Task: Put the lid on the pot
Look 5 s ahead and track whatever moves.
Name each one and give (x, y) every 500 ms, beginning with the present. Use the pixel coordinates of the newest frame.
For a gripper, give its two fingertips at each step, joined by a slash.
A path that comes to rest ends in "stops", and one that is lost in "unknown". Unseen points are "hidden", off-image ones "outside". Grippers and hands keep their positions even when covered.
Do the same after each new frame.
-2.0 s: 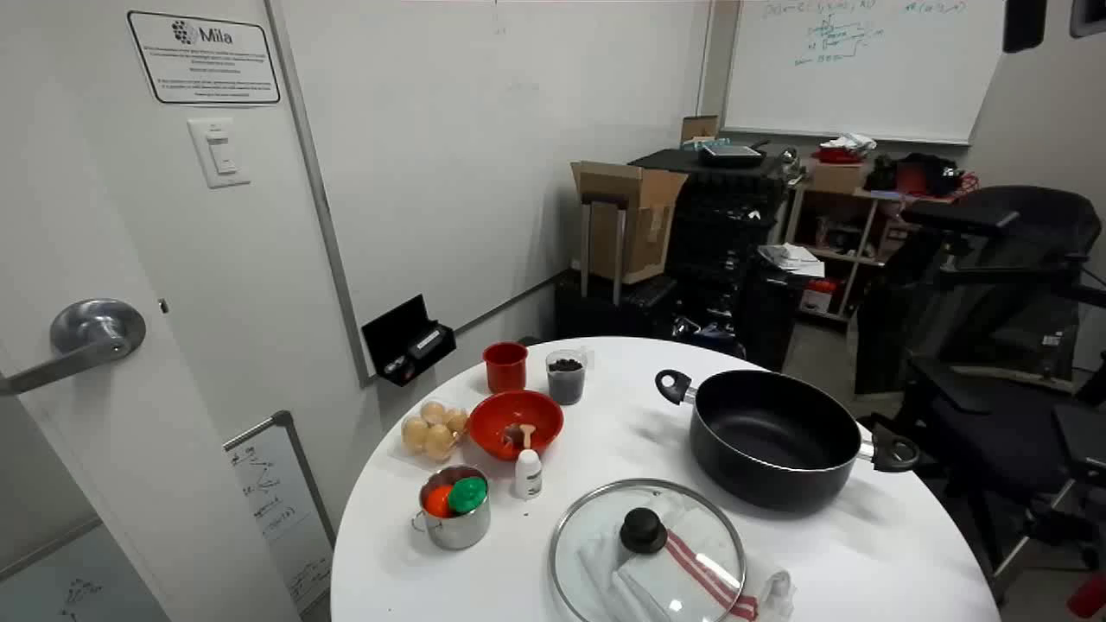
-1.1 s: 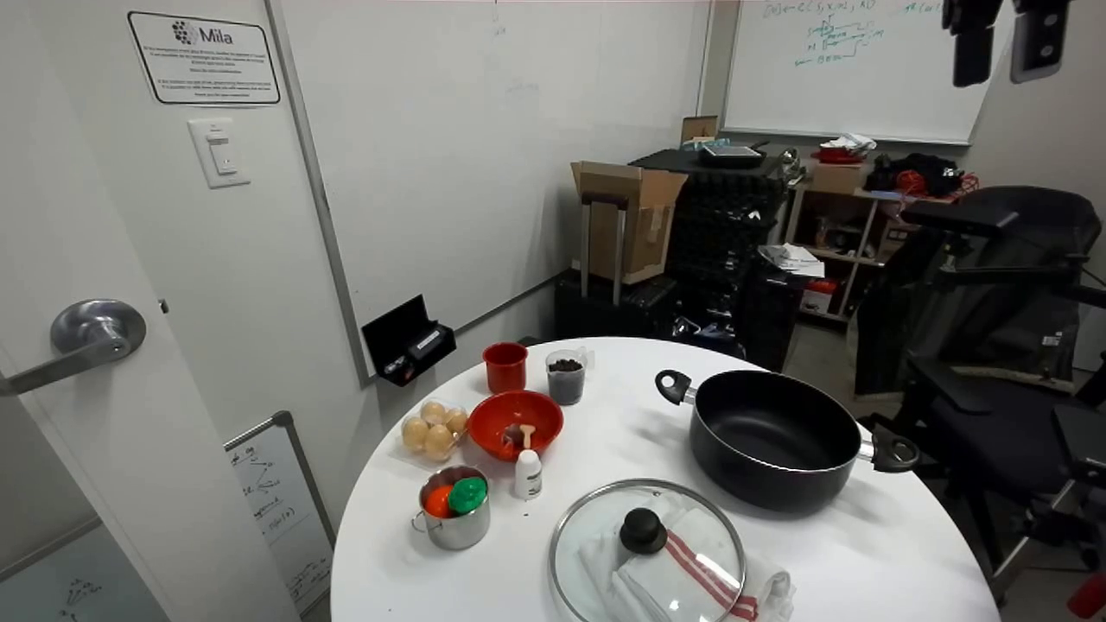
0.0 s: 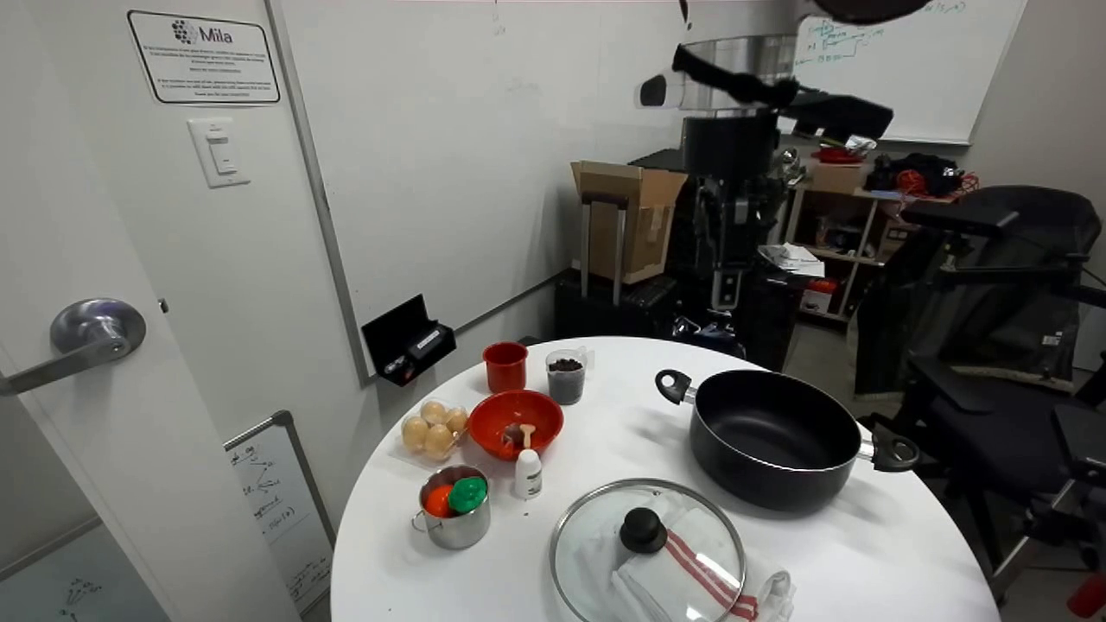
gripper: (704, 272)/(720, 306) (645, 341)/(658, 379) (609, 394)/(617, 433) (608, 432)/(614, 472) (616, 473)/(621, 514) (634, 502)/(635, 542) (646, 494)/(640, 533) (649, 501)/(642, 542) (664, 511)/(654, 555) (665, 505)/(653, 548) (661, 504)/(648, 548)

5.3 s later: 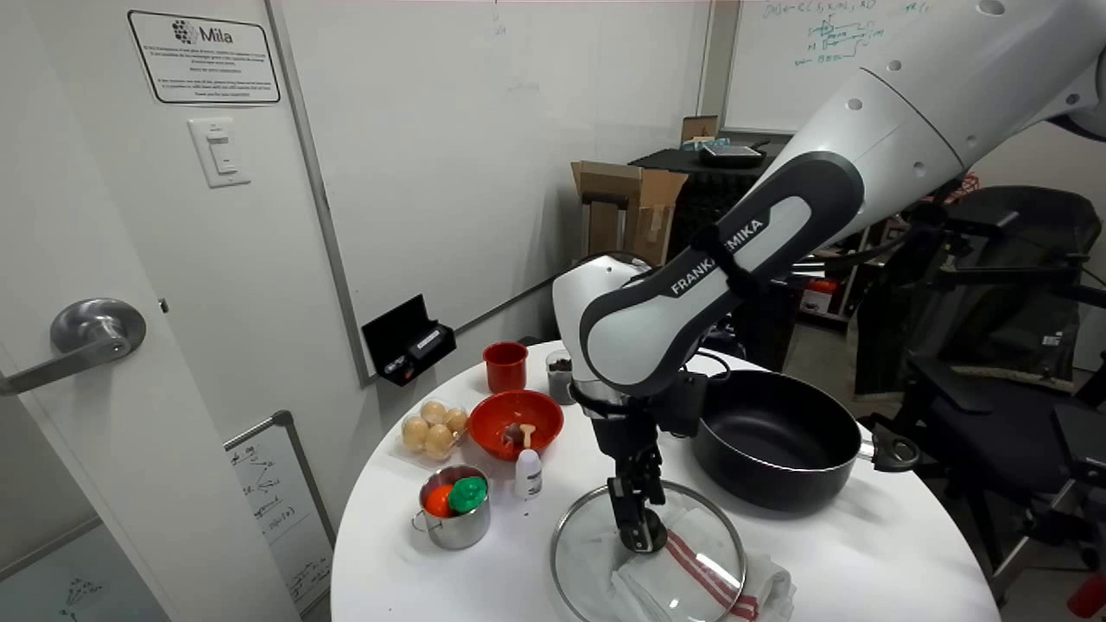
glass lid with black knob: (648, 553) (646, 553) (645, 553) (645, 553) (645, 553) (646, 553) (650, 549) (657, 539) (671, 521) (692, 501) (709, 481)
gripper: (659, 503)/(646, 547) (655, 514)/(646, 543) (652, 515)/(645, 538) (652, 515)/(645, 538) (652, 515)/(645, 538) (652, 516)/(645, 540) (653, 514)/(645, 539) (665, 503)/(656, 529) (681, 482)/(673, 508) (699, 462)/(690, 489) (725, 446)/(715, 468)

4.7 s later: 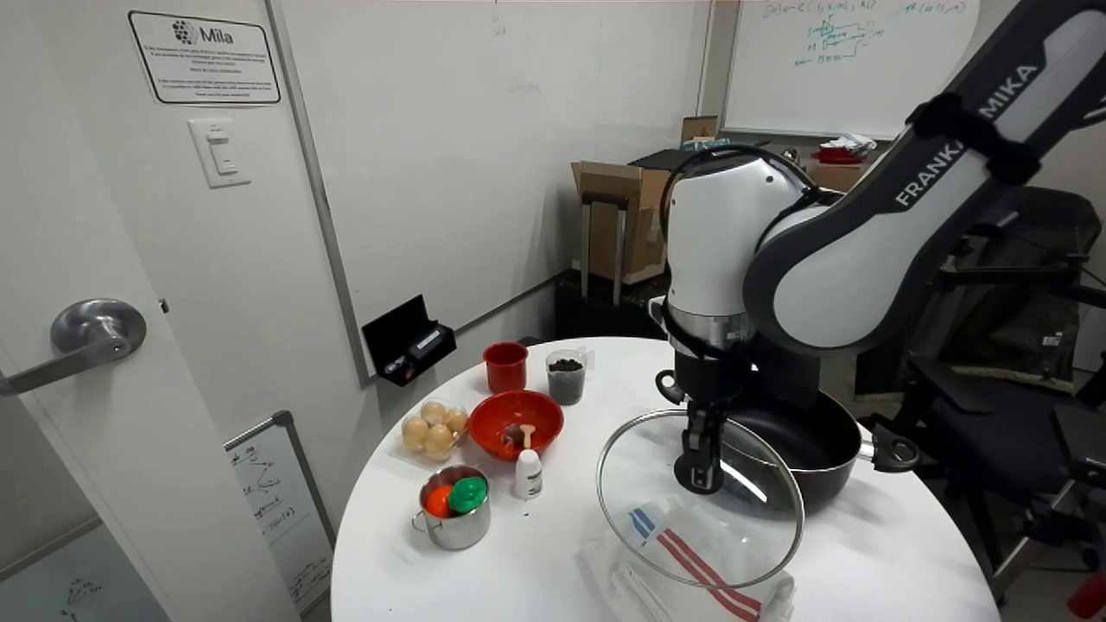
glass lid with black knob: (700, 494) (713, 474) (727, 454) (740, 435) (753, 428) (765, 421) (776, 414) stops
gripper: (708, 458)/(699, 483) (732, 439)/(721, 459) (744, 422)/(730, 438) (752, 408)/(737, 420) (768, 400)/(751, 410) (784, 399)/(767, 407) (790, 392)/(773, 398) stops

